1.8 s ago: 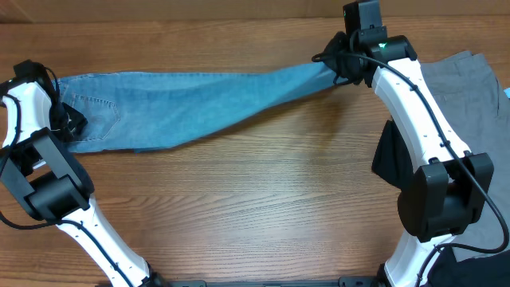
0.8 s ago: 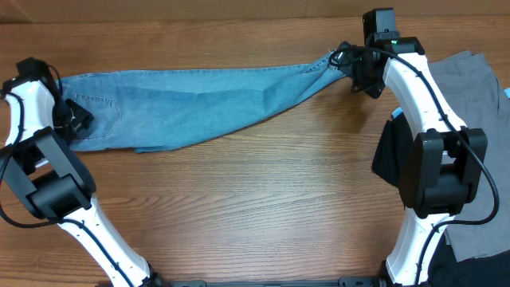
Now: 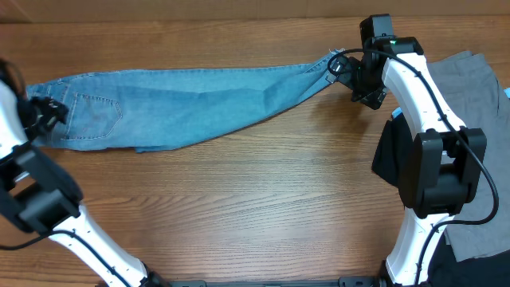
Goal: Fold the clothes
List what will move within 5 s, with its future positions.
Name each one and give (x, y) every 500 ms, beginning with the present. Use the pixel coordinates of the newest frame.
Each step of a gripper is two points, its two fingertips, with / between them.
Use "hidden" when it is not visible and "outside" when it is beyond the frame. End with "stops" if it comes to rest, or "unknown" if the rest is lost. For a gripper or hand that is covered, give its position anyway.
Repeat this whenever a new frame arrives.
blue jeans: (170, 105) (170, 105) (170, 105) (170, 106) (170, 105) (130, 88) (84, 100) (79, 111) (84, 120) (85, 131) (86, 143)
robot's left gripper: (39, 156)/(64, 125) (37, 153)/(57, 121) (49, 159)/(68, 129) (58, 143)/(59, 142) (40, 110)/(41, 108) outside outside outside outside outside (25, 137)/(49, 105)
robot's right gripper: (330, 82)/(361, 100) (328, 84)/(359, 102) (328, 85)/(359, 103) (329, 89)/(359, 107) (328, 93)/(352, 108) (317, 97)/(343, 114) (316, 100)/(343, 116) (315, 102)/(344, 118) (315, 103)/(344, 118) (309, 105)/(340, 119) (267, 116)/(300, 123)

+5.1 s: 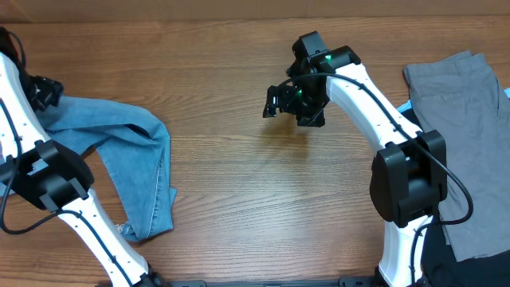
blue jeans: (86, 145) (86, 145) (86, 145) (86, 145) (86, 145) (86, 145) (85, 145) (84, 146) (85, 144) (97, 134) (118, 126)
robot's left gripper: (32, 138)/(56, 106) (51, 127)/(78, 98) (39, 135)/(65, 104) (40, 134)/(67, 104) (42, 134)/(69, 103) (43, 133)/(70, 103) (43, 133)/(70, 103) (45, 133)/(71, 102) (52, 130)/(76, 98) (52, 130)/(77, 98) (92, 109)/(121, 83)
robot's right gripper: (264, 117)/(297, 124) (221, 135)/(251, 136) (165, 174)/(194, 164) (150, 206)/(174, 196) (157, 208)/(158, 207) (176, 191)/(176, 191) (212, 148)/(218, 149) (139, 221)/(171, 211) (152, 225)/(152, 225) (186, 176)/(186, 176) (265, 124)/(265, 124)

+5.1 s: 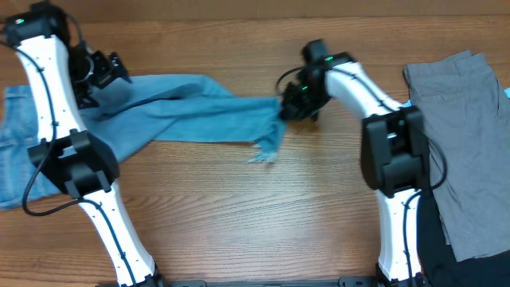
blue jeans: (126, 125) (241, 104) (249, 106) (249, 106) (249, 106) (249, 106) (249, 107) (231, 117) (210, 125) (198, 130) (198, 130)
robot's left gripper: (102, 105)/(133, 81) (148, 95)/(182, 79) (153, 94)/(187, 80) (123, 103)/(163, 86) (128, 154)/(165, 135) (118, 172)/(151, 149) (150, 173)/(151, 171) (94, 156)/(94, 155) (39, 149)/(62, 130) (61, 134)/(95, 106) (119, 144)/(155, 125)
robot's right gripper: (282, 116)/(283, 116) (393, 66)/(398, 71) (370, 63)/(402, 83) (364, 64)/(397, 82) (364, 64)/(397, 83) (364, 64)/(397, 82) (364, 64)/(397, 82) (349, 68)/(383, 84) (342, 76)/(378, 90) (315, 73)/(349, 82) (261, 80)/(295, 75)

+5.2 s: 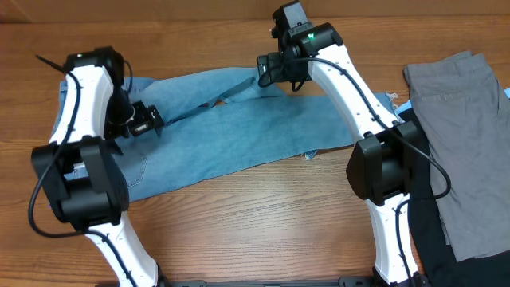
blue jeans: (198, 130) (198, 130) (198, 130) (209, 125) (224, 118) (219, 119) (201, 126) (182, 135) (190, 134) stops
robot's left gripper: (124, 156)/(159, 138) (129, 168)/(164, 151) (129, 167)/(164, 150) (129, 166)/(163, 149) (129, 164)/(162, 148) (146, 160)/(147, 160) (103, 174)/(103, 174) (55, 178)/(75, 160) (77, 156)/(98, 142) (95, 145)/(119, 131) (103, 157)/(129, 143)
robot's right gripper: (263, 79)/(297, 74) (263, 97)/(293, 92) (267, 101)/(288, 97) (287, 95)/(287, 95) (313, 71)/(313, 71) (312, 70)/(312, 70) (304, 65)/(304, 65) (305, 59)/(333, 52) (287, 74)/(324, 67) (290, 102)/(318, 95) (322, 91)/(324, 90)

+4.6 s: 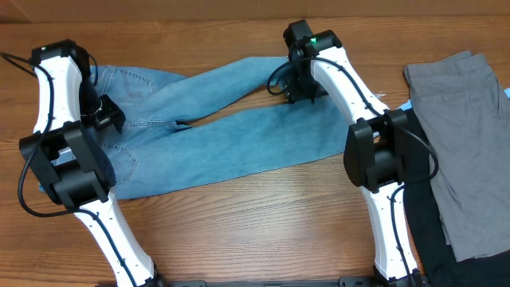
blue jeans: (190, 134) (190, 134) (190, 134) (190, 134) (190, 134) (191, 133) (199, 130) (205, 128) stops
robot's left gripper: (97, 147)/(121, 133) (103, 159)/(130, 144) stops
robot's right gripper: (297, 99)/(319, 93) (322, 92)/(328, 91) (279, 82)/(314, 73) (280, 105)/(306, 99) (302, 99)/(302, 99) (313, 95)/(313, 95) (355, 42)/(356, 42) (365, 46)/(404, 49) (346, 35)/(380, 43) (372, 28)/(391, 49) (352, 45)/(367, 72)

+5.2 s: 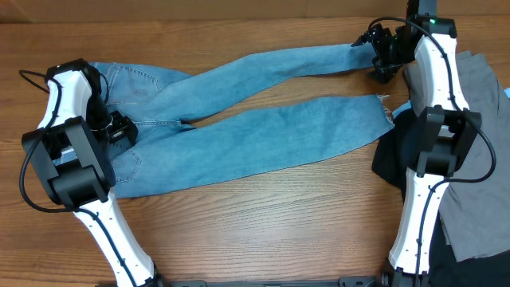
robot's left gripper: (105, 162)/(133, 146) (104, 163)/(135, 145) (103, 164)/(135, 146) (103, 164)/(135, 146) (103, 164)/(135, 146) (103, 164)/(136, 146) (103, 164)/(136, 146) (103, 164)/(136, 146) (103, 165)/(136, 146) (104, 165)/(135, 147) (106, 152)/(136, 135)
robot's right gripper: (352, 46)/(367, 73) (352, 52)/(365, 79) (353, 52)/(362, 72) (353, 50)/(361, 68) (336, 47)/(344, 67) (343, 51)/(346, 59) (344, 48)/(349, 62) (338, 46)/(344, 60) (338, 48)/(344, 61) (342, 58)/(342, 58) (371, 75)/(371, 75)

